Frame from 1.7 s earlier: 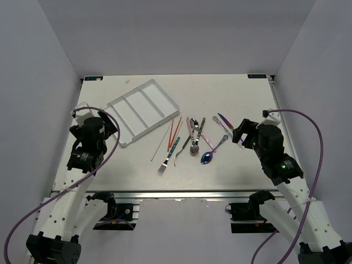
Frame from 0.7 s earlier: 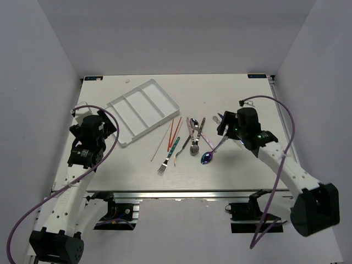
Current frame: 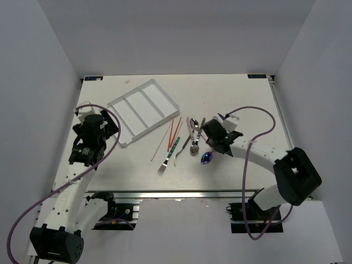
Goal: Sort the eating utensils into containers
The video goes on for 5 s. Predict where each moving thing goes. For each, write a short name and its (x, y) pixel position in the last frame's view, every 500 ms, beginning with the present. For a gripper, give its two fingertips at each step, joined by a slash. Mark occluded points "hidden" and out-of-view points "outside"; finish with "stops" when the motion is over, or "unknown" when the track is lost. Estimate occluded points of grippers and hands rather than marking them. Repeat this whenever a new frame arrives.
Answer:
iridescent spoon: (213, 150) (213, 150) (214, 151) (197, 131) (173, 105) (156, 87) (159, 95) (157, 102) stops
robot's right gripper: (212, 140)/(218, 143) (213, 149)/(216, 151) (213, 151)/(213, 151) (212, 145)/(212, 145) (158, 91)/(158, 91) (159, 90)/(159, 90) (157, 97)/(164, 92) (184, 92)/(195, 90) (202, 131)/(208, 129) (202, 135)/(208, 133) (206, 132)/(206, 132)

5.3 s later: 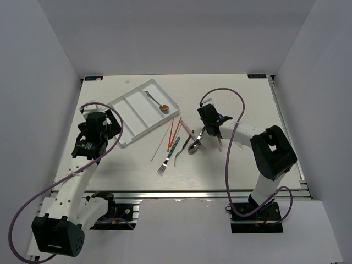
pink-handled spoon: (213, 130) hidden (157, 90) (155, 98) stops
dark-handled spoon: (199, 137) (199, 137) (199, 137) (199, 137) (199, 137) (199, 137) (199, 135) (206, 133) (174, 96) (160, 98) (157, 98)
robot's right gripper: (216, 129)/(216, 129) (207, 113)/(208, 112) (160, 93)/(161, 92) (155, 94)/(160, 91) (178, 84)/(191, 81) (194, 126)/(203, 126) (197, 133)/(202, 134) (207, 130)/(208, 131) (169, 88)/(170, 88) (160, 84)/(161, 83) (157, 85)/(165, 81)

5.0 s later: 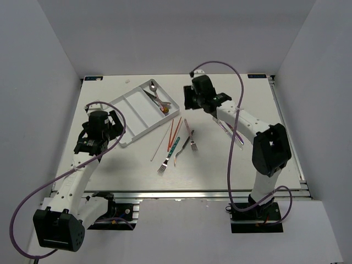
pink-handled fork: (191, 136) (191, 136) (191, 134) (174, 119) (149, 99) (149, 107) (144, 110) stops
dark-handled fork: (183, 148) (182, 149) (179, 153) (179, 153) (179, 153) (179, 153) (179, 153) (179, 154) (179, 154) (174, 144) (152, 112)
robot's right gripper: (185, 104)/(194, 103) (185, 131)/(194, 129) (188, 130)/(190, 129) (170, 114)/(171, 114) (142, 90)/(143, 89) (138, 93)/(146, 89) (174, 94)/(191, 97) (179, 138)/(194, 140) (184, 145)/(190, 147) (185, 145)/(185, 145) (139, 86)/(139, 86)

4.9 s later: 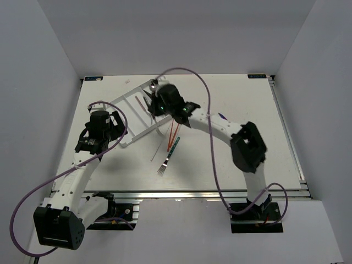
dark-handled fork: (153, 117) (148, 97) (148, 102) (148, 106) stops
green-handled fork: (169, 156) (169, 156) (169, 156) (169, 156) (169, 156) (169, 155) (170, 154) (170, 146) (151, 120) (137, 100) (141, 100)
robot's right gripper: (150, 109)/(150, 109) (141, 83)/(141, 83) (136, 90)/(143, 85) (147, 90)/(163, 87) (164, 138)/(181, 140) (169, 150)/(180, 153) (170, 152)/(177, 155) (177, 153)/(179, 153) (177, 143)/(179, 143) (135, 95)/(136, 95) (136, 100)/(137, 99)

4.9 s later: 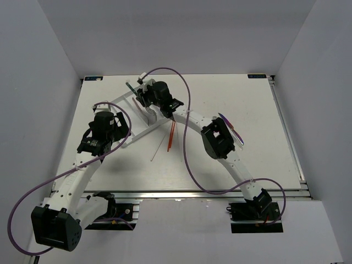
green-handled fork: (141, 100) (145, 103) (149, 106) stops
iridescent purple knife: (231, 129) (231, 129) (231, 129) (231, 129) (231, 128) (233, 128) (235, 127) (235, 132) (230, 133) (194, 137) (173, 138)
robot's left gripper: (109, 134)/(126, 128) (109, 134)/(126, 128) (109, 134)/(126, 128) (111, 136)/(129, 130) (112, 136)/(130, 131) (113, 137)/(130, 132) (113, 136)/(131, 131) (119, 131)/(135, 125) (149, 132)/(161, 126) (167, 132)/(179, 127) (163, 129)/(171, 126)
robot's right gripper: (137, 98)/(140, 95) (145, 92)/(155, 84) (211, 109)/(223, 105) (227, 134)/(237, 132) (231, 132)/(237, 131) (235, 130)/(238, 130) (236, 130)/(237, 130) (235, 137)/(236, 137) (229, 134)/(230, 134) (189, 140)/(190, 140) (172, 140)/(173, 140)

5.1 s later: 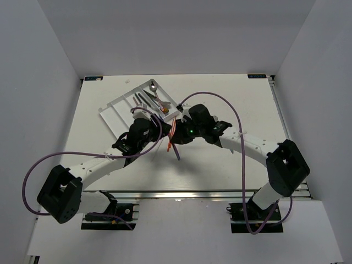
iridescent purple knife: (170, 137) (166, 135) (138, 116) (132, 116) (130, 117) stops
robot's left gripper: (163, 129)/(171, 126) (165, 127)/(165, 127) (133, 108)/(133, 108) (128, 110)/(128, 110) (123, 116)/(132, 109) (116, 103)/(128, 91) (117, 122)/(132, 115) (118, 124)/(133, 118) (122, 123)/(136, 117) (146, 130)/(157, 124) (151, 130)/(163, 124)
robot's right gripper: (171, 140)/(172, 140) (166, 139)/(169, 138) (180, 126)/(194, 122) (186, 129)/(200, 125) (189, 129)/(203, 125) (211, 132)/(226, 129) (215, 123)/(225, 120) (219, 128)/(223, 127) (219, 129)/(219, 129) (214, 124)/(214, 124) (211, 127)/(217, 126)

